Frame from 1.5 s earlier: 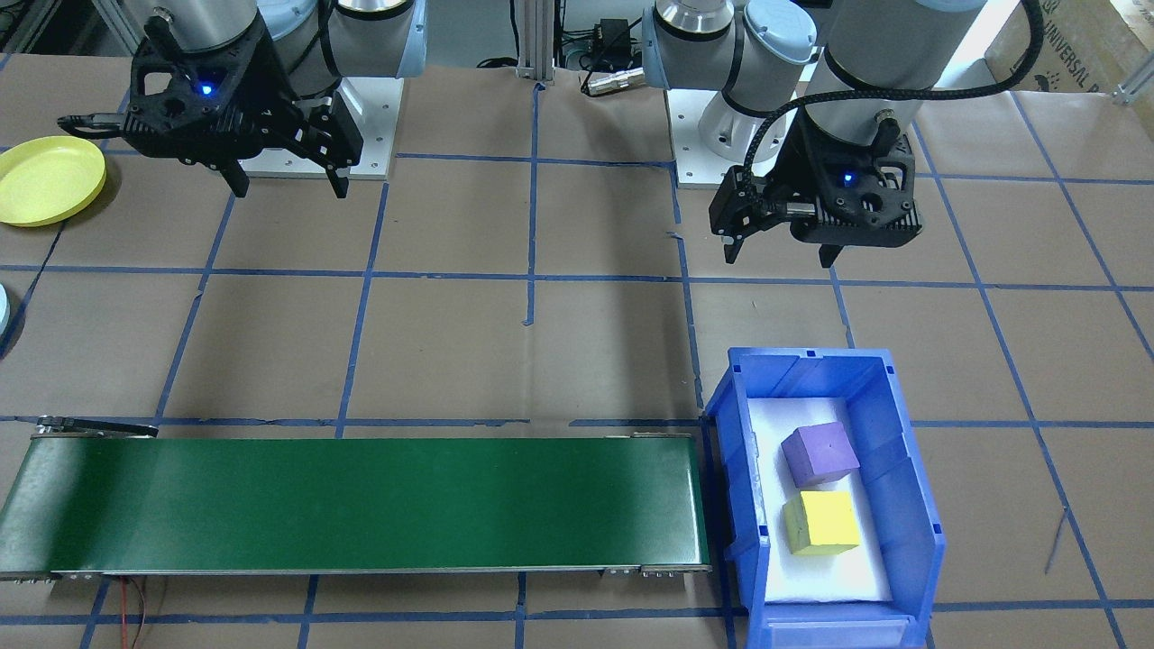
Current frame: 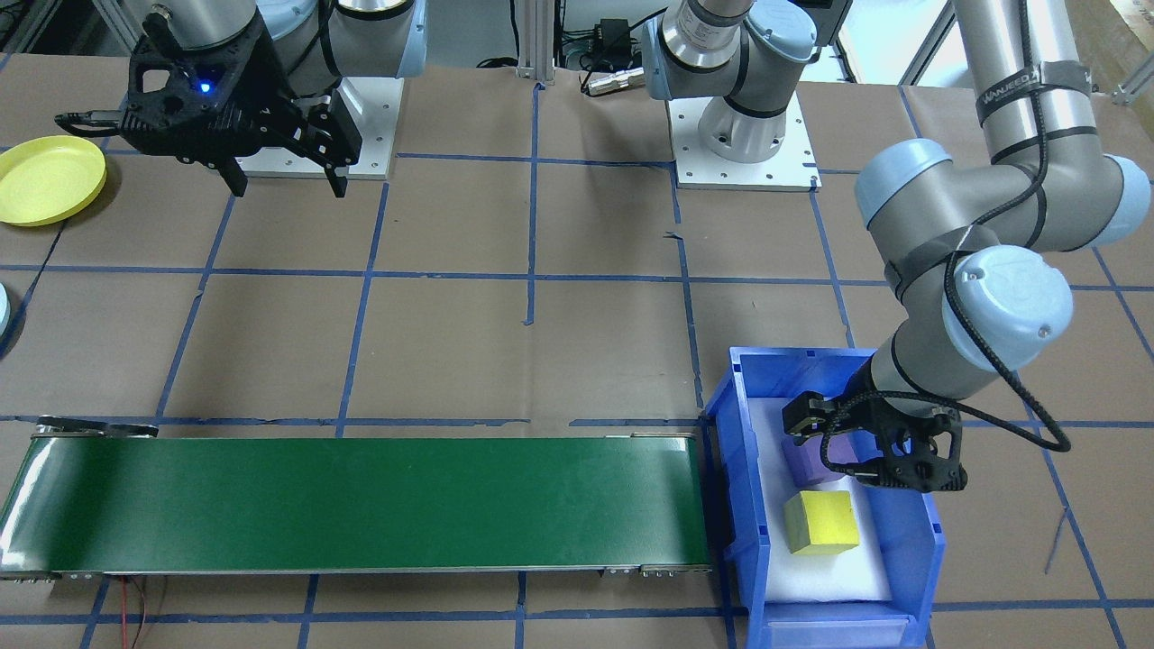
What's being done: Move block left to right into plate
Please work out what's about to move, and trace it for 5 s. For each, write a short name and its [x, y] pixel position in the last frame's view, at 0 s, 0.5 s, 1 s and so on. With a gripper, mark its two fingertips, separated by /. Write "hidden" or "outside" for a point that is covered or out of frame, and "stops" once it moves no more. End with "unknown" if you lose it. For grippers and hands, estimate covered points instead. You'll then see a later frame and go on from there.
purple block: [819, 452] [819, 452] [819, 452] [804, 449] [735, 433] [666, 417] [642, 456] [618, 485] [592, 486] [567, 487] [541, 487]
right gripper: [795, 442]/[862, 463] [795, 446]/[858, 465] [795, 451]/[854, 466] [781, 449]/[837, 461] [710, 425]/[768, 433] [639, 401]/[698, 405] [614, 441]/[673, 449] [620, 473]/[682, 483] [701, 482]/[771, 490] [782, 490]/[860, 496] [795, 514]/[871, 521]

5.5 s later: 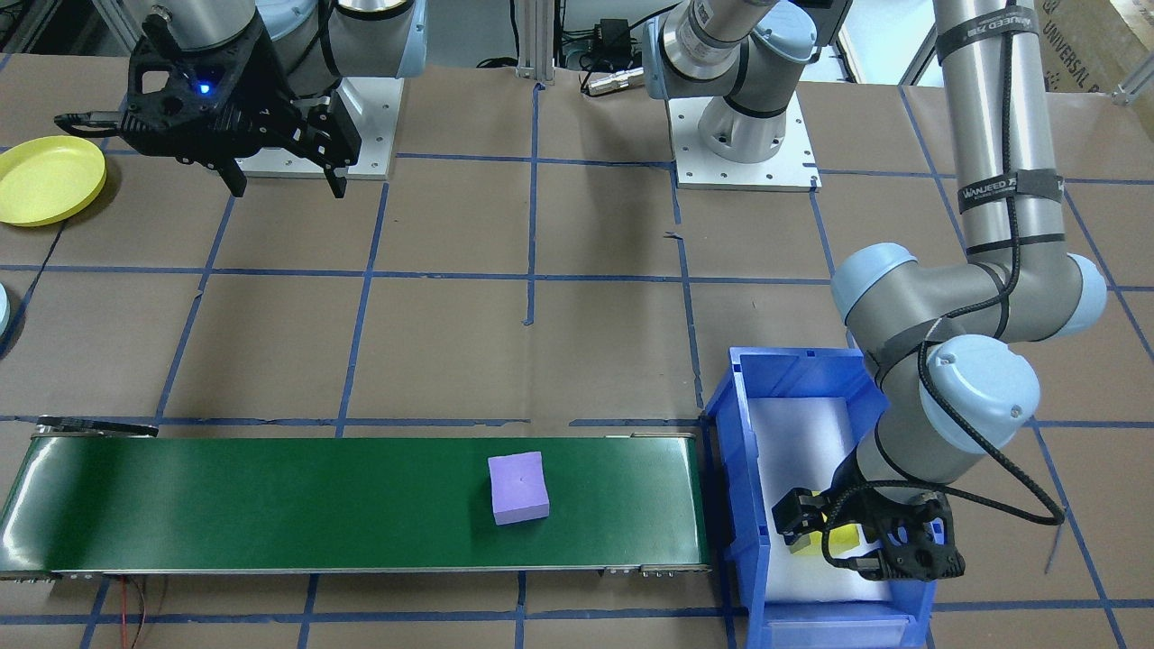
purple block: [517, 487] [490, 488] [461, 489] [432, 489] [403, 489] [374, 489] [344, 489] [313, 489] [281, 489] [249, 489] [217, 489]
yellow block: [820, 523] [820, 523] [806, 515] [759, 492] [711, 484] [661, 486] [619, 487] [589, 487] [559, 487] [528, 488] [497, 489]
left gripper: [238, 197]/[339, 197] [238, 197]/[339, 197] [238, 197]/[339, 197] [237, 197]/[338, 198] [168, 222]/[257, 224] [63, 261]/[133, 265] [0, 306]/[63, 309] [0, 359]/[71, 361] [0, 412]/[79, 413] [3, 437]/[86, 429] [8, 456]/[91, 443]
right gripper: [788, 539]/[860, 548] [791, 534]/[857, 543] [779, 520]/[842, 526] [734, 489]/[801, 485] [698, 472]/[772, 467] [667, 462]/[749, 463] [666, 427]/[754, 429] [707, 355]/[798, 353] [748, 284]/[843, 277] [757, 270]/[852, 263] [758, 268]/[854, 260]

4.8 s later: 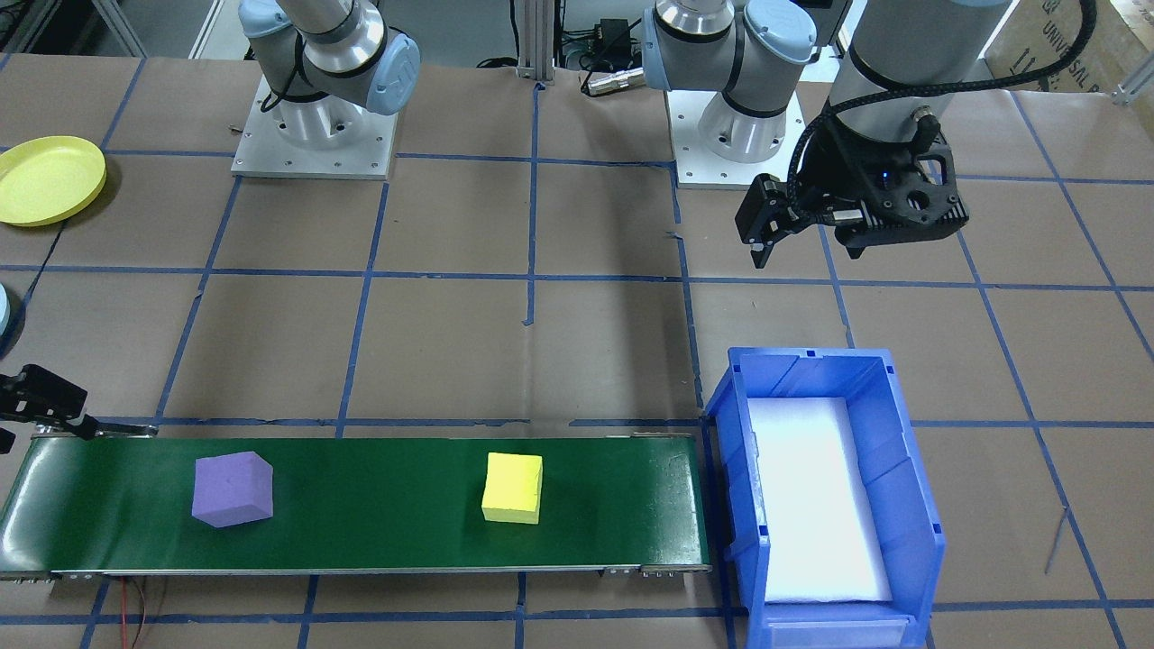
purple block: [233, 489] [202, 489] [171, 489] [141, 489] [110, 489] [72, 490] [38, 490] hidden hidden hidden hidden
yellow block: [512, 489] [482, 489] [453, 489] [424, 489] [394, 489] [364, 490] [334, 490] [306, 490] [274, 490] [245, 490] [216, 490]
left gripper: [5, 447]/[90, 434] [11, 465]/[93, 451] [21, 475]/[100, 461] [34, 479]/[111, 465] [45, 483]/[118, 470] [26, 485]/[90, 481] [9, 487]/[65, 490] outside outside outside outside

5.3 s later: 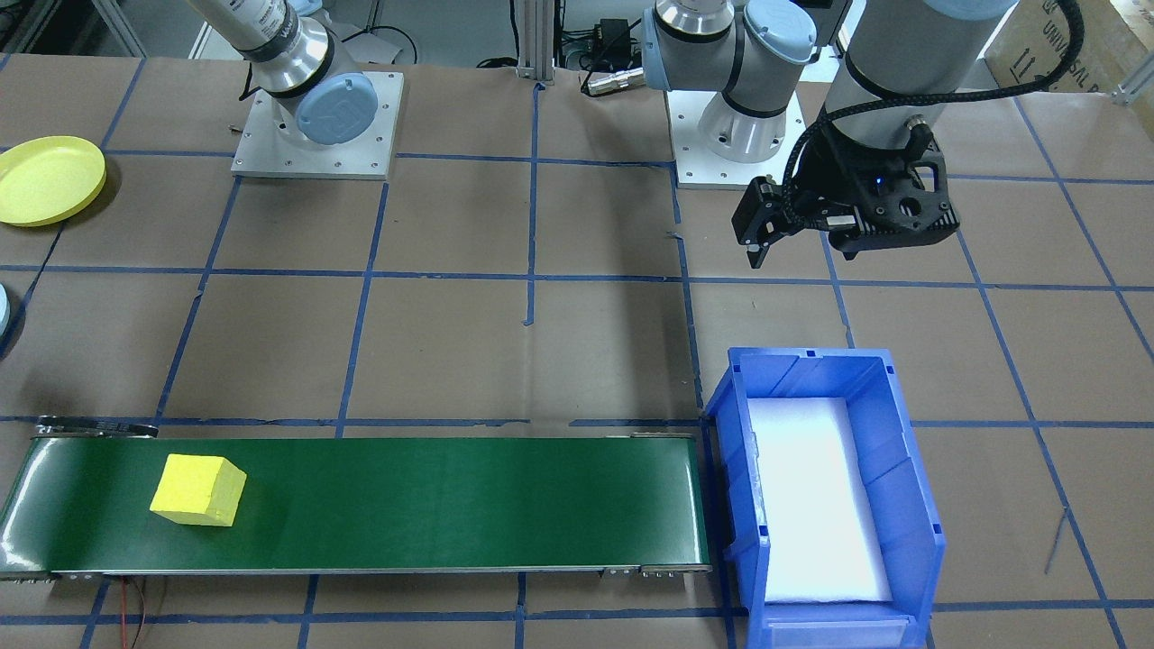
yellow block: [198, 490] [168, 490] [139, 490] [109, 490] [81, 490] [57, 487] [33, 445] [8, 347] [4, 276] [7, 215] [15, 170]
left gripper: outside outside outside outside [5, 499]/[66, 502] [5, 498]/[59, 507] [5, 498]/[54, 510] outside outside outside [0, 165]/[14, 181]

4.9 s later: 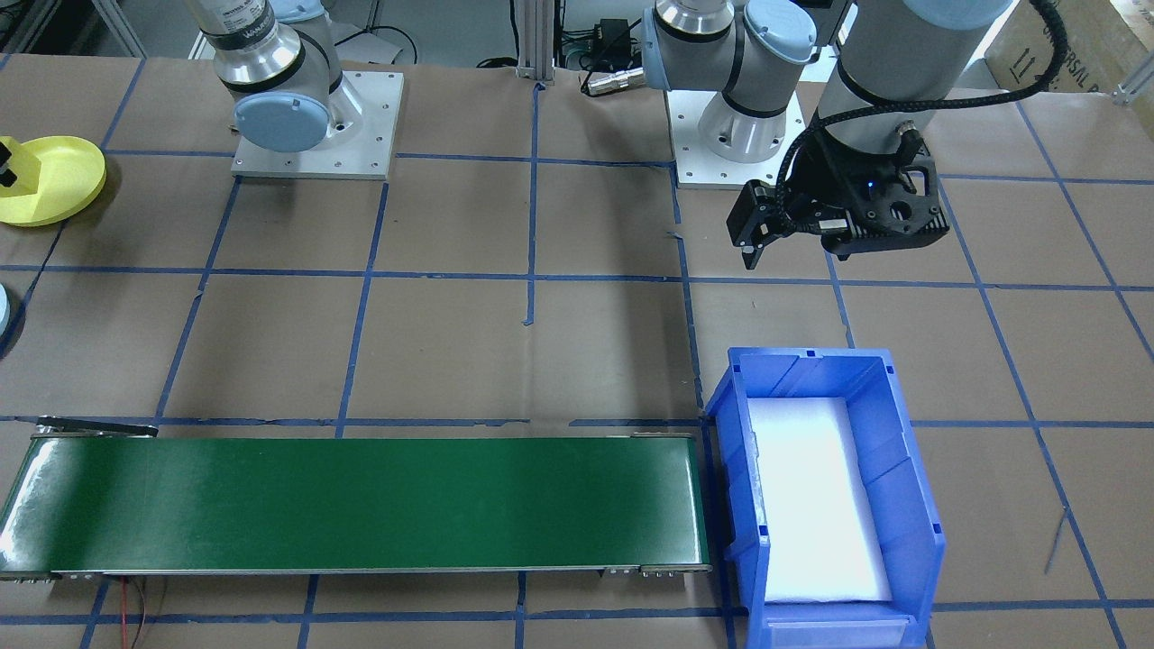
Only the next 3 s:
yellow block: [9, 168] [36, 181] stops
left gripper: [0, 166]/[13, 182] [2, 163]/[21, 179] outside outside outside [84, 207]/[177, 221] [164, 245]/[263, 252]

